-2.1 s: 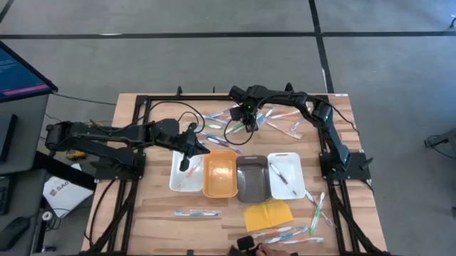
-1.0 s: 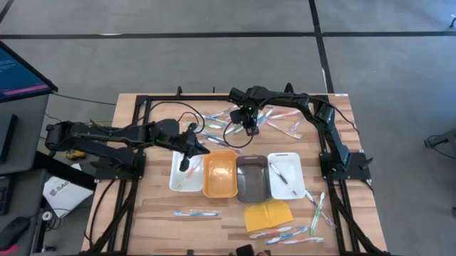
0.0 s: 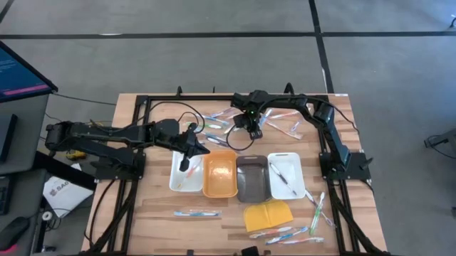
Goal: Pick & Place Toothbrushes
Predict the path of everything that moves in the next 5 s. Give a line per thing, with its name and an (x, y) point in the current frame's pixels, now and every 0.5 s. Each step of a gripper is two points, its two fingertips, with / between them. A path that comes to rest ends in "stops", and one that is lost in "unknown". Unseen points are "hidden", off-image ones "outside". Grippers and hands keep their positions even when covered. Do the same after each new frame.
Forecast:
green toothbrush: (248, 122) (248, 122) (249, 122) (250, 122) (250, 122) (246, 122) (238, 129) (229, 165) (224, 174) (221, 178) (224, 179)
blue toothbrush: (261, 119) (261, 119) (262, 120) (263, 124) (264, 128) stops
orange toothbrush: (283, 130) (283, 130) (283, 131) (286, 133) (288, 137) stops
orange toothbrush: (284, 115) (284, 115) (285, 115) (287, 117) (291, 120) stops
robot's left gripper: (210, 152)/(210, 152) (210, 152)/(210, 152) (210, 152)/(210, 152) (210, 152)/(210, 152) (210, 152)/(210, 152) (210, 152)/(210, 152) (208, 152)/(208, 152) (198, 159)/(198, 159) stops
robot's right gripper: (250, 132)/(249, 128) (248, 124)/(247, 120) (248, 124)/(247, 120) (250, 126)/(249, 123) (251, 125)/(251, 125) (245, 117)/(245, 117) (238, 134)/(238, 134) (230, 164)/(230, 164) (225, 170)/(225, 169) (222, 175)/(222, 175) (220, 178)/(220, 178)

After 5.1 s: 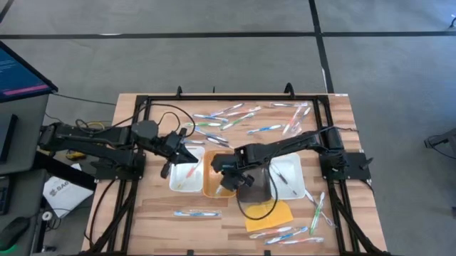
robot's left gripper: (198, 162)/(198, 162) (197, 165)/(197, 165) (197, 165)/(197, 165) (198, 164)/(198, 164) (198, 163)/(198, 163) (198, 165)/(198, 165) (202, 154)/(202, 154) (205, 138)/(205, 138) (205, 128)/(205, 128) (206, 120)/(206, 120) (200, 104)/(200, 104)
robot's right gripper: (224, 176)/(224, 176) (221, 172)/(219, 170) (222, 171)/(217, 167) (227, 160)/(223, 155) (244, 153)/(242, 146) (254, 154)/(253, 147) (253, 132)/(254, 126) (246, 125)/(246, 119) (248, 129)/(248, 122) (249, 124)/(249, 118) (248, 125)/(248, 118)

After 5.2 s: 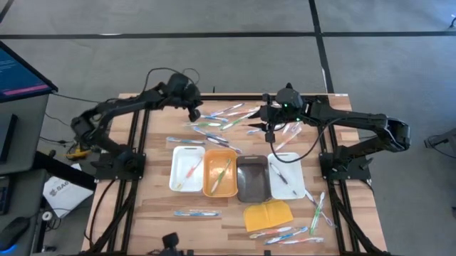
blue toothbrush: (210, 118) (210, 118) (210, 118) (210, 117) (209, 117) (209, 117) (208, 116) (209, 116) (218, 118) (215, 134) (207, 137)
robot's left gripper: (203, 103)/(203, 104) (203, 105)/(204, 109) (204, 111)/(205, 115) (204, 119)/(204, 121) (210, 106)/(210, 110) (206, 115)/(207, 118) (206, 118)/(206, 119) (209, 113)/(209, 113) (221, 121)/(221, 122) (216, 137)/(216, 137) (211, 139)/(211, 139)
robot's right gripper: (248, 125)/(248, 119) (249, 126)/(249, 119) (249, 125)/(249, 119) (249, 126)/(249, 120) (249, 126)/(249, 120) (250, 127)/(249, 121) (250, 127)/(250, 121) (250, 128)/(250, 122) (248, 152)/(248, 147) (237, 144)/(237, 138) (237, 148)/(237, 141)

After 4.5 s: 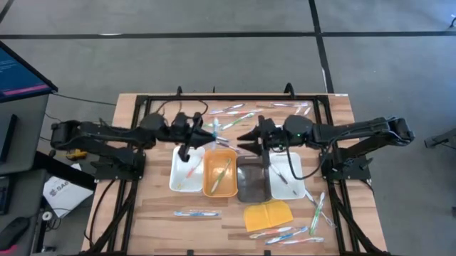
blue toothbrush: (215, 134) (207, 137) (222, 145) (230, 149) (230, 148) (231, 147) (231, 147) (232, 145) (237, 140) (249, 150) (256, 167)
robot's left gripper: (216, 137)/(216, 137) (211, 139)/(211, 139) (229, 150)/(229, 150) (232, 148)/(232, 148) (232, 149)/(232, 149) (232, 149)/(232, 149) (232, 148)/(232, 149) (232, 148)/(232, 150) (217, 142)/(216, 144) (182, 132)/(181, 134) (181, 132)/(180, 134)
robot's right gripper: (237, 144)/(237, 138) (237, 148)/(237, 141) (236, 140)/(237, 134) (232, 151)/(233, 140) (229, 151)/(229, 141) (229, 152)/(229, 141) (229, 147)/(229, 141) (229, 141)/(229, 140) (235, 138)/(235, 138) (250, 146)/(250, 146) (251, 163)/(252, 162)

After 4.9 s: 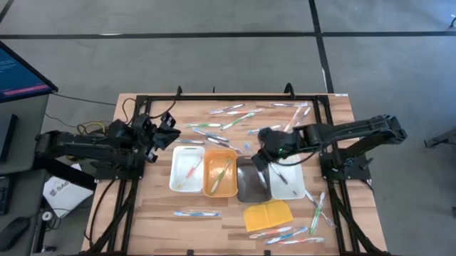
robot's right gripper: (252, 159)/(253, 159) (251, 167)/(251, 167) (251, 166)/(251, 166) (250, 170)/(250, 170) stops

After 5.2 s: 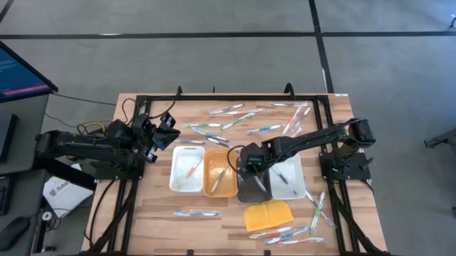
robot's right gripper: (251, 171)/(251, 170) (250, 174)/(251, 174) (249, 171)/(251, 169) (247, 173)/(253, 168) (245, 172)/(247, 170) (264, 164)/(264, 164) (285, 169)/(285, 169) (280, 175)/(280, 175) (274, 181)/(274, 181) (281, 178)/(281, 178) (283, 178)/(283, 178)

